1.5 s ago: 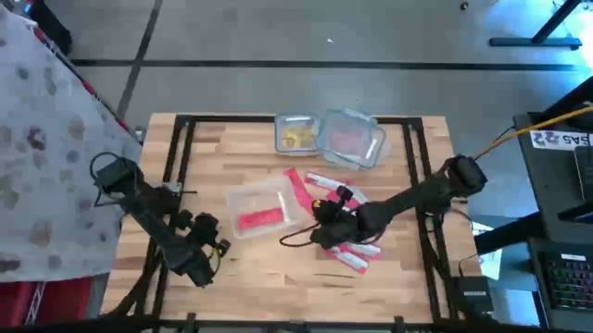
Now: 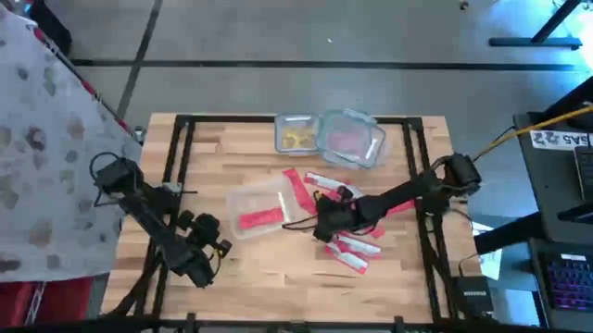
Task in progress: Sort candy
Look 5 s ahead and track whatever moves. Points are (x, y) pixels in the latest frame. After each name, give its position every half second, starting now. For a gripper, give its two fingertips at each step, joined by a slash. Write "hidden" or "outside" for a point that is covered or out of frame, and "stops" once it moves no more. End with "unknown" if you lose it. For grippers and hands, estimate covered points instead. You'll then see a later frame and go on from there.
pink candy packet 2: (317, 209) (318, 208) (318, 206) (313, 206) (287, 207) (275, 209) (266, 212) (260, 214) (258, 216) (254, 216) (252, 215)
robot's right gripper: (321, 211)/(321, 211) (321, 221)/(322, 217) (329, 223)/(331, 217) (330, 212)/(330, 212) (298, 209)/(298, 209) (278, 208)/(278, 208) (265, 213)/(263, 207) (294, 194)/(296, 184) (304, 199)/(309, 192) (290, 206)/(296, 196) (299, 200)/(307, 190)

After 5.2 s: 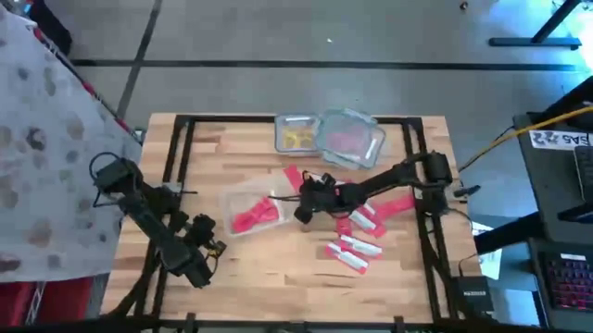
pink candy packet 3: (298, 185) (289, 193) (279, 201) (258, 206) (253, 208) (252, 203) stops
pink candy packet 4: (346, 202) (346, 202) (346, 202) (346, 202) (346, 202) (346, 202) (346, 202) (346, 202) hidden (326, 202) (309, 204)
pink candy packet 5: (343, 220) (343, 220) (343, 220) (343, 220) (343, 220) (343, 220) (343, 220) (343, 220) (341, 223) (338, 229) (337, 232)
pink and white candy packet 1: (358, 216) (358, 216) (358, 216) (358, 216) (358, 216) (358, 216) (358, 216) (358, 216) (354, 218) (343, 219) (325, 224)
robot's right gripper: (303, 199)/(308, 193) (320, 210)/(320, 210) (300, 211)/(300, 211) (266, 205)/(266, 205) (265, 208)/(263, 206) (271, 194)/(269, 183) (335, 214)/(337, 202) (335, 203)/(342, 196) (334, 204)/(340, 198) (327, 205)/(327, 205) (304, 200)/(304, 200)

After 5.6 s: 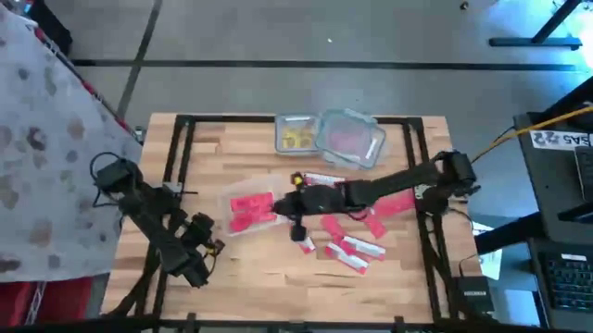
pink candy packet 4: (276, 210) (255, 212) stops
pink candy packet 5: (337, 234) (337, 234) (337, 234) (337, 234) (337, 234) (336, 235) (336, 236) (329, 235) (321, 234) (313, 232) (286, 223)
robot's right gripper: (273, 209)/(273, 208) (241, 209)/(241, 209) (244, 216)/(241, 206) (280, 239)/(278, 229) (331, 240)/(332, 232) (342, 236)/(335, 228) (337, 233)/(330, 229) (323, 226)/(324, 220) (323, 230)/(319, 222) (320, 232)/(319, 230) (308, 228)/(308, 228)

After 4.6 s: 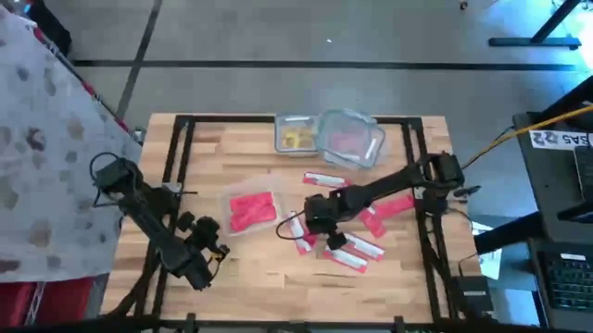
pink candy packet 5: (311, 232) (280, 220) (252, 211) (245, 208) stops
pink and white candy packet 1: (298, 233) (298, 233) (298, 233) (298, 233) hidden (298, 233) (298, 233) (299, 233) (300, 234) (295, 229) (288, 217)
robot's right gripper: (319, 231)/(319, 230) (299, 228)/(299, 228) (245, 207)/(245, 207) (242, 208)/(243, 200) (266, 233)/(264, 222) (310, 258)/(306, 248) (300, 265)/(298, 255) (303, 256)/(300, 242) (307, 251)/(306, 243) (304, 246)/(304, 246) (297, 223)/(297, 223)

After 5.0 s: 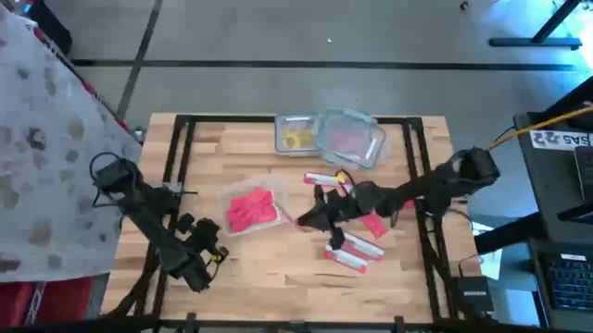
pink and white candy packet 1: (288, 217) (246, 214) (252, 208) (252, 209) (253, 209) (253, 209) (254, 208) (254, 208) (254, 208) (257, 207) (259, 205)
robot's right gripper: (297, 223)/(297, 223) (248, 214)/(248, 214) (252, 202)/(252, 202) (243, 212)/(243, 212) (250, 208)/(250, 208) (254, 206)/(254, 206) (272, 186)/(272, 186) (251, 201)/(251, 201) (242, 211)/(242, 211) (256, 203)/(256, 202) (268, 190)/(270, 185)

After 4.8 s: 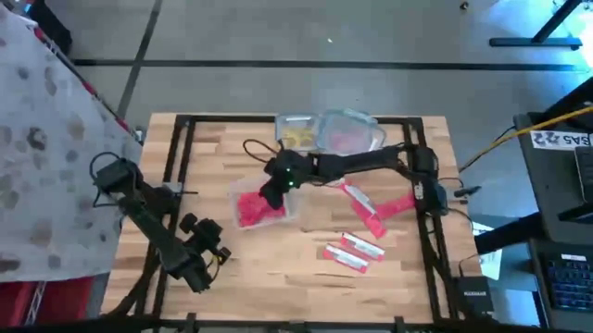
pink candy packet 6: (368, 218) (368, 218) (368, 218) (368, 218) (356, 220) (342, 222) (277, 198) (258, 195) stops
robot's left gripper: (222, 228)/(222, 228) (223, 230)/(223, 230) (227, 230)/(227, 230) (231, 230)/(231, 230) stops
robot's right gripper: (258, 196)/(260, 192) (298, 218)/(297, 211) (347, 232)/(350, 226) (368, 227)/(371, 222) (366, 227)/(367, 225) (347, 228)/(347, 228) (294, 202)/(294, 202) (264, 194)/(264, 194) (265, 196)/(264, 193) (306, 213)/(303, 205) (377, 238)/(377, 235)

